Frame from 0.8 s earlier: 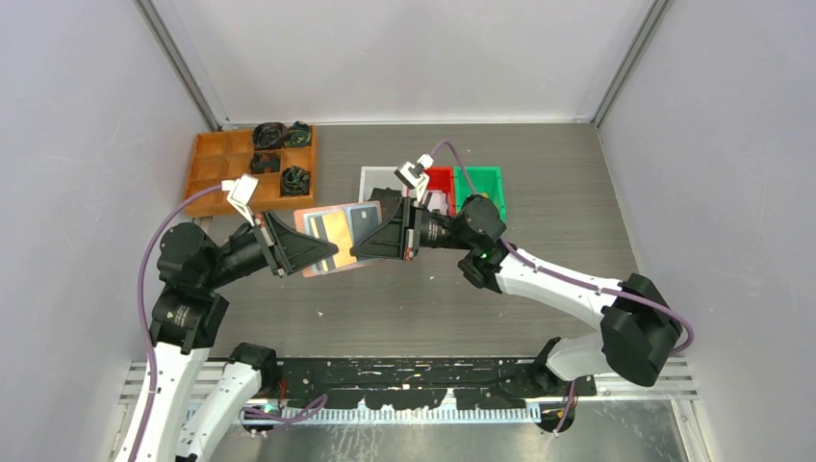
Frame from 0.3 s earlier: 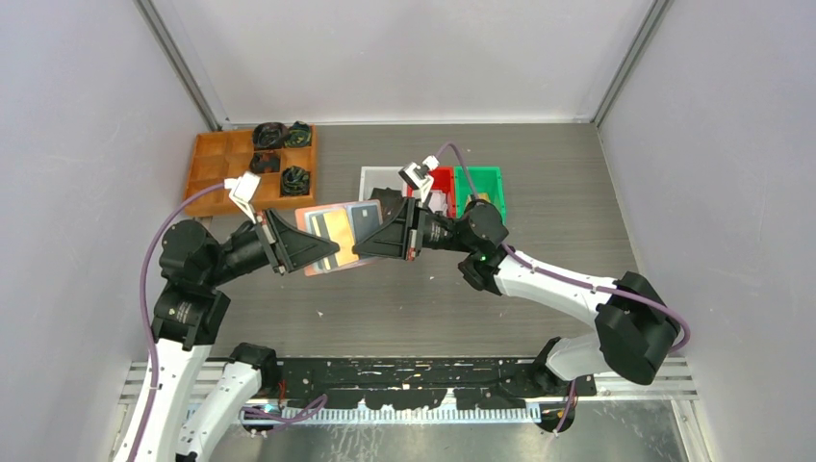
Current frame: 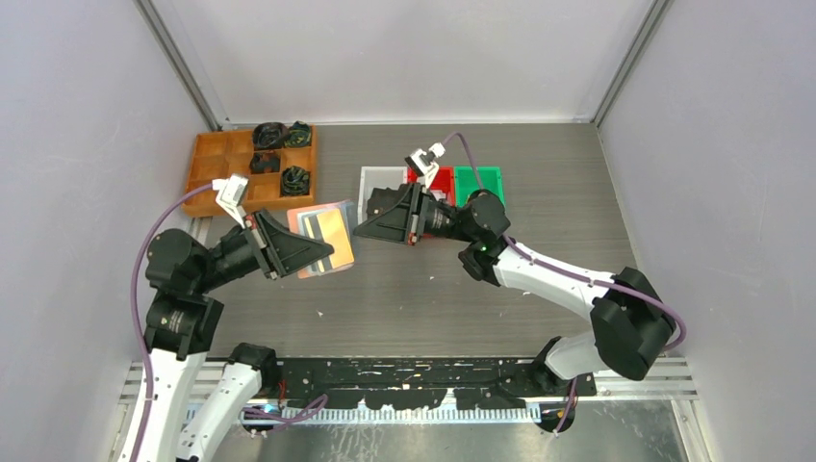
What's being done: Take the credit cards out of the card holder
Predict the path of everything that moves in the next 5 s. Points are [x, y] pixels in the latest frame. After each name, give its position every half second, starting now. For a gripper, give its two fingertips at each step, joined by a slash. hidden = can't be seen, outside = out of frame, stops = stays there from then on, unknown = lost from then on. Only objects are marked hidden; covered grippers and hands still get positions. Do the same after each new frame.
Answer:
pink card holder: [323, 239] [329, 240] [330, 240] [329, 240] [330, 240] [333, 241] [336, 242] [329, 239] [328, 236] [332, 241] [345, 257]
gold credit card: [329, 239] [328, 242] [328, 244] [328, 244] [328, 244] [329, 243] [339, 243] [350, 240] [344, 235] [381, 225] [458, 212]
robot's left gripper: [331, 243]/[332, 245] [329, 246]/[329, 248] [328, 247]/[329, 249] [328, 247]/[329, 249] [329, 247]/[329, 249] [328, 247]/[329, 249] [332, 248]/[333, 249] [328, 244]/[329, 245] [326, 240]/[327, 241] [324, 242]/[326, 244] [333, 261]/[336, 264]
robot's right gripper: [355, 230]/[354, 230] [356, 233]/[355, 232] [362, 246]/[360, 241] [352, 244]/[350, 241] [342, 245]/[341, 244] [342, 243]/[342, 243] [352, 243]/[352, 243] [363, 243]/[363, 243] [346, 240]/[344, 240] [383, 210]/[383, 210] [474, 193]/[474, 193]

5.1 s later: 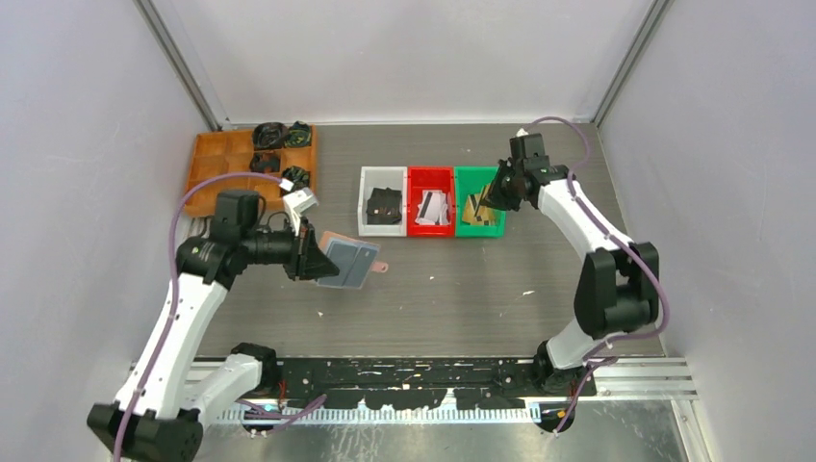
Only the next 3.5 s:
pink card holder: [348, 262] [356, 282] [353, 285] [348, 279] [348, 276] stops
robot's left gripper: [336, 266]/[338, 270] [349, 283]/[350, 287] [343, 273]/[343, 278] [350, 273]/[353, 302] [305, 231]/[329, 256] [283, 238]/[314, 246] [277, 221]/[310, 224] [272, 222]/[307, 224]
robot's right gripper: [484, 204]/[484, 204] [475, 200]/[476, 200] [470, 196]/[484, 202] [474, 172]/[491, 179] [504, 203]/[534, 215] [554, 224]/[583, 249] [558, 223]/[586, 246] [542, 215]/[574, 231]

